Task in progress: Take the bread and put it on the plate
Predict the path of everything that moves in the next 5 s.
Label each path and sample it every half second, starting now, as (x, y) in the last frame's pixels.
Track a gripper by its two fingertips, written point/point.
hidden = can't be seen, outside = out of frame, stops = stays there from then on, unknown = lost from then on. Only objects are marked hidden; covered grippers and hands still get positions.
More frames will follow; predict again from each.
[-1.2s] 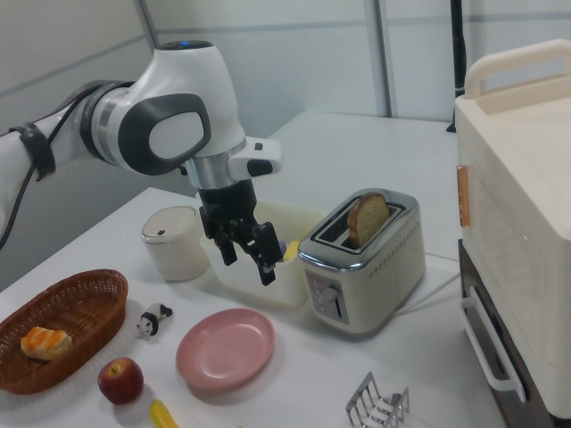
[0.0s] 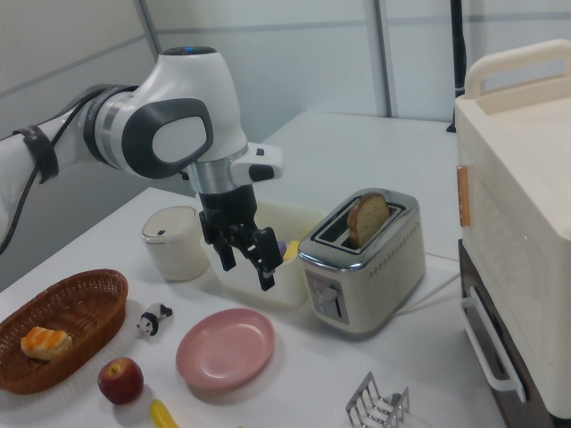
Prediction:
slice of bread: (368, 231) (368, 231) (368, 231) (368, 231) (368, 231) (368, 231) (368, 231) (369, 231) (371, 231) (371, 218) (371, 204)
gripper: (269, 287)/(233, 270) (270, 285)/(235, 268) (272, 285)/(237, 268) (282, 277)/(247, 261) (310, 258)/(276, 242) (348, 235)/(314, 218) (366, 241)/(332, 226) (373, 246)/(344, 231) (365, 238)/(356, 233) (361, 234)/(359, 232) (355, 206)/(353, 204)

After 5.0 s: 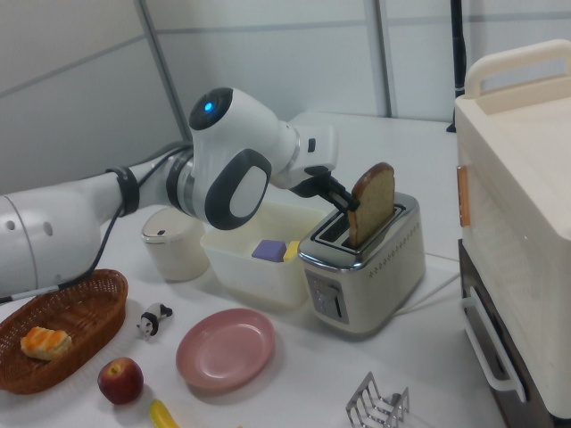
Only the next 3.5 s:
slice of bread: (371, 204) (354, 209) (275, 265) (247, 283) (224, 298) (209, 313) (218, 331) (227, 348)
gripper: (355, 205)/(353, 203) (337, 208)/(335, 205) (272, 261)/(270, 258) (232, 289)/(230, 286) (211, 310)/(209, 307) (215, 307)/(209, 300) (233, 317)/(205, 286) (248, 290)/(214, 268)

